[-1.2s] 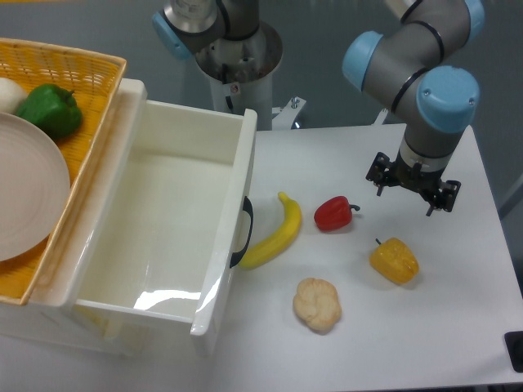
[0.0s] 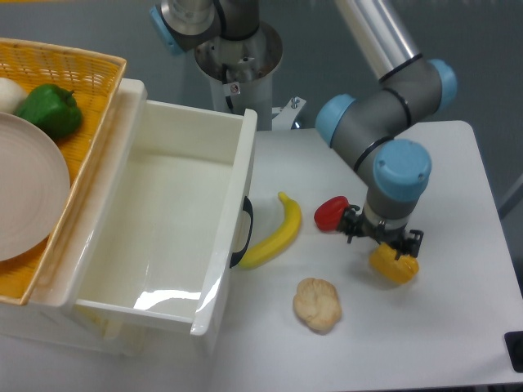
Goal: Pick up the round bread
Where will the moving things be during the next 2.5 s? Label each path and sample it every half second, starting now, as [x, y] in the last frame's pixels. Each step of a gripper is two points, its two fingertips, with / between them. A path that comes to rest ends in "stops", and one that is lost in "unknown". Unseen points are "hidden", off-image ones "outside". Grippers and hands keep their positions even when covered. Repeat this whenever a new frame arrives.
round bread: [317, 305] [317, 305] [317, 305] [316, 305] [326, 294] [333, 285]
gripper: [396, 254]/[353, 239] [368, 287]/[324, 275] [350, 297]/[312, 285] [329, 293]/[325, 292] [331, 289]/[331, 289] [359, 273]/[359, 273]

